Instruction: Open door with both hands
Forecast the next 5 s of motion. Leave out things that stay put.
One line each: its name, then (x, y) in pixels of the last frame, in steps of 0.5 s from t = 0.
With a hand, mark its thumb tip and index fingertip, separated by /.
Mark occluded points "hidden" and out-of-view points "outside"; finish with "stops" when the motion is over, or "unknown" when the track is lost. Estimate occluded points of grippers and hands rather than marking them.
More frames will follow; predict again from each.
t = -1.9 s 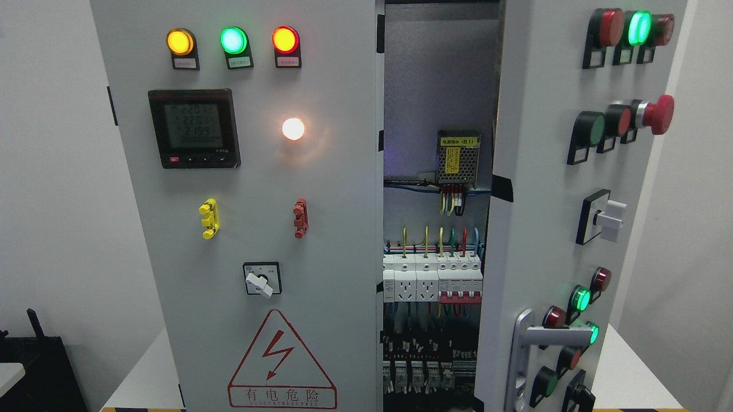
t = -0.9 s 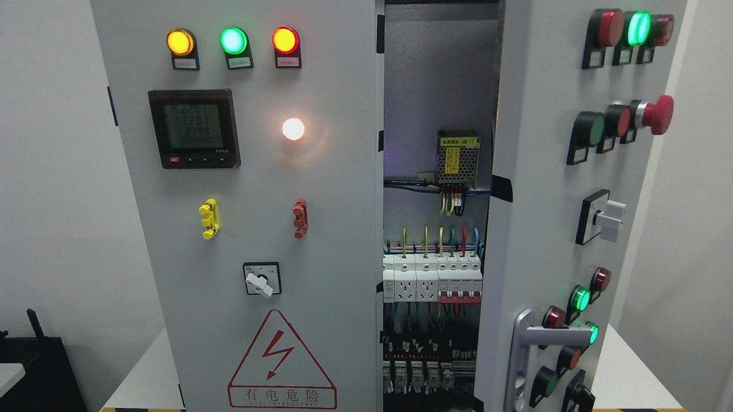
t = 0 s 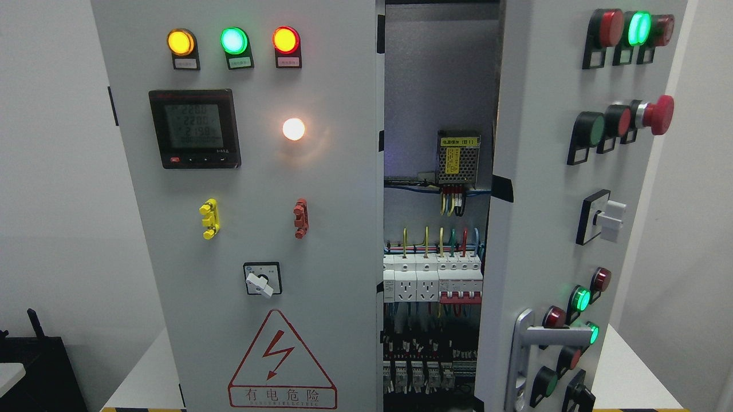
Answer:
left robot hand: outside outside outside outside (5, 386)/(149, 357) (10, 365)/(159, 343) (19, 325)/(176, 313) (33, 264)/(201, 264) (81, 240)/(236, 254) (138, 223)/(272, 252) (177, 209)/(305, 243)

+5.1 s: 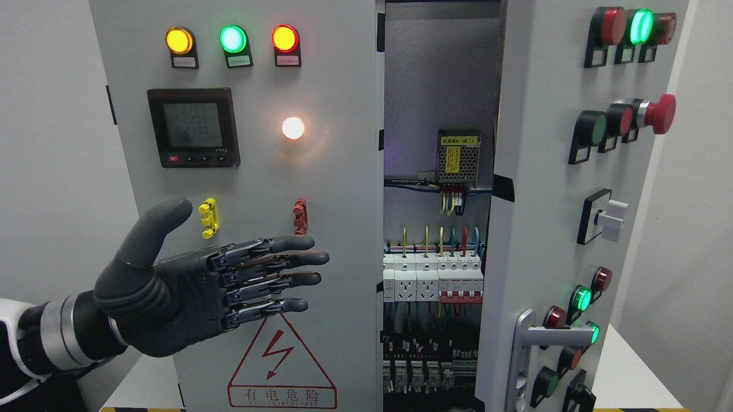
grey cabinet door with buttons and handle: (572, 197) (572, 197) (572, 197) (572, 197) (572, 197) (572, 197) (594, 197) (625, 205) (656, 213) (664, 218) (668, 222)
left robot hand: (186, 206)/(312, 241) (236, 192)/(352, 236) (287, 177)/(392, 230) (335, 175)/(431, 227) (391, 172)/(484, 228) (441, 171)/(532, 229) (481, 169)/(576, 231) (531, 169)/(628, 236) (582, 168)/(681, 241) (652, 175)/(710, 251) (728, 184)/(732, 262)

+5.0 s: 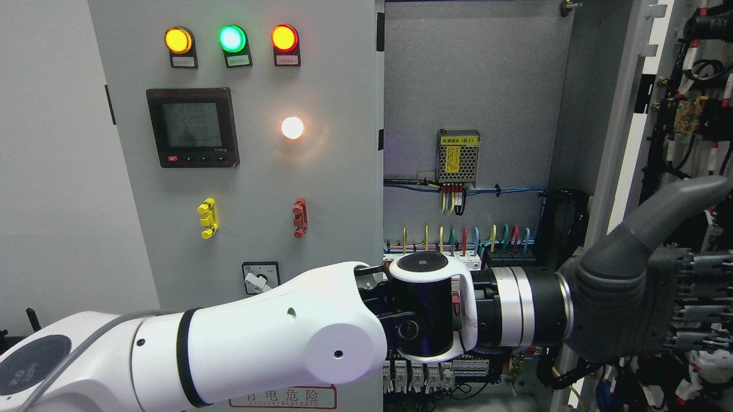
left robot hand: (728, 184)/(732, 262) (732, 185)/(732, 265) (732, 193)/(732, 276) (688, 201)/(717, 276) (643, 209)/(700, 277) (576, 233)/(658, 294) (450, 304)/(537, 366) outside outside outside outside

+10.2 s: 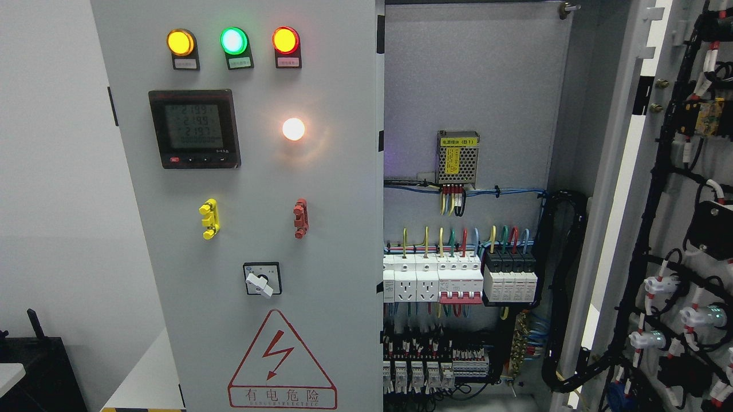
right robot hand: outside outside outside outside outside outside outside (463, 411)/(431, 391) (458, 404)/(427, 369) (455, 389)/(426, 357) (450, 374)/(422, 346)

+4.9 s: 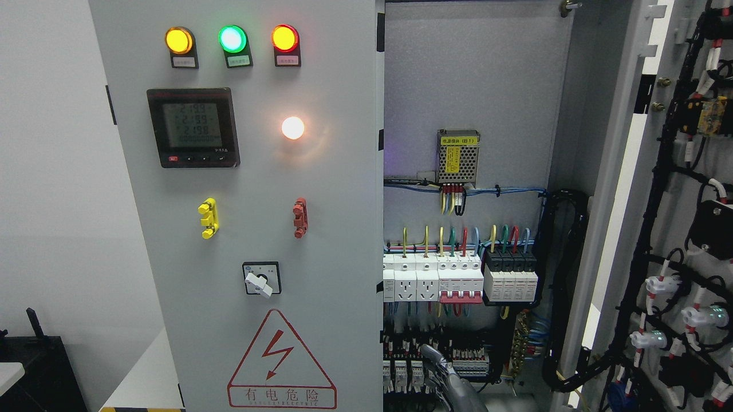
right robot hand: (451, 377)/(424, 348) (446, 364)/(417, 339) (439, 356)/(411, 334) (433, 349)/(405, 328) (426, 339)/(399, 320) (422, 334)/(393, 317) (419, 327)/(389, 311) (421, 326)/(389, 310) (423, 325)/(388, 310) (421, 320)/(386, 308) (419, 316)/(385, 306)

